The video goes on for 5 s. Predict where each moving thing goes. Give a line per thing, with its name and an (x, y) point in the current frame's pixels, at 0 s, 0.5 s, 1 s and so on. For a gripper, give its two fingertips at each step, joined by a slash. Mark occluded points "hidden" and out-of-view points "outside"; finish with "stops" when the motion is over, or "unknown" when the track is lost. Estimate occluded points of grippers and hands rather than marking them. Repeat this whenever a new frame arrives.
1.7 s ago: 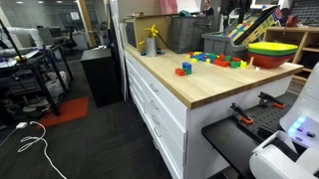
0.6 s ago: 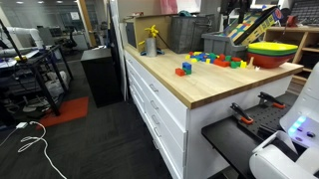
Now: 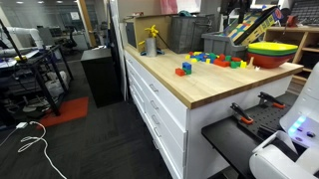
gripper: (239, 24)/(226, 25) (239, 24)/(226, 25) (239, 24)/(226, 25) (239, 24)/(226, 25) (239, 24)/(226, 25) (236, 26)/(223, 28) (229, 30)/(216, 32) (221, 31)/(208, 33) (214, 35)/(202, 36) (209, 38)/(196, 40) (208, 44)/(195, 46)

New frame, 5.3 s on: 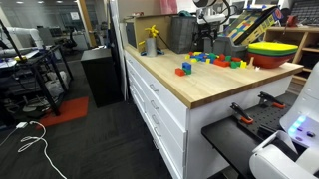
long red block: (221, 63) (221, 63) (221, 63) (221, 63) (221, 63) (219, 63) (217, 64) (209, 66) stops
gripper: (211, 46)/(198, 49) (215, 50)/(202, 52) (220, 55)/(207, 58) (222, 57)/(210, 60) (222, 61)/(211, 65) (221, 61)/(210, 65) (218, 63)/(208, 68) (210, 66)/(199, 69) (208, 64)/(197, 67) (214, 58)/(201, 60) (213, 64)/(199, 65)

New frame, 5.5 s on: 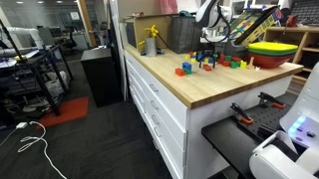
long red block: (207, 67) (209, 67) (211, 67) (212, 67) (209, 65) (206, 63) (204, 60) (202, 58) (201, 61) (197, 66) (194, 70)
gripper: (213, 68)/(201, 68) (209, 69)/(204, 68) (209, 68)/(204, 68) (214, 68)/(209, 68) (214, 67)/(208, 67) (209, 64)/(206, 65) (207, 61)/(205, 62) (205, 58)/(205, 59) (202, 62)/(203, 63) (197, 66)/(199, 68) (195, 70)/(198, 71)

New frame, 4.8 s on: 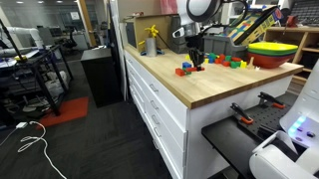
long red block: (195, 69) (192, 69) (191, 66) (186, 63) (180, 61) (178, 62) (179, 65) (179, 66) stops
gripper: (196, 69)/(199, 70) (193, 68)/(195, 70) (194, 66)/(195, 68) (189, 63)/(188, 65) (182, 60)/(179, 62) (180, 63)/(176, 64) (182, 65)/(177, 67) (182, 67)/(177, 68) stops

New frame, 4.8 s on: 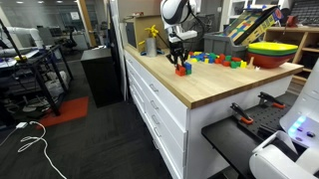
blue arch block: (187, 66) (187, 66) (188, 66) (195, 67) stops
gripper: (183, 68)/(178, 70) (183, 68)/(178, 70) (185, 67)/(176, 70) (186, 64)/(173, 68) (185, 56)/(172, 59) (198, 55)/(184, 57) (200, 59)/(185, 59) (198, 60)/(183, 60) (193, 60)/(180, 59) (193, 63)/(180, 63) (193, 64)/(179, 64)

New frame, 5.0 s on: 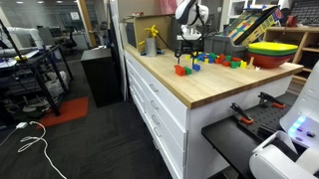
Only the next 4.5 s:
gripper: (193, 64)/(179, 64) (193, 64)/(179, 64) (192, 64)/(179, 64) (191, 64)/(178, 64) (191, 65)/(178, 65) (194, 63)/(181, 62) (196, 57)/(183, 56) (200, 63)/(187, 63) (199, 67)/(185, 67) (196, 67)/(182, 66)

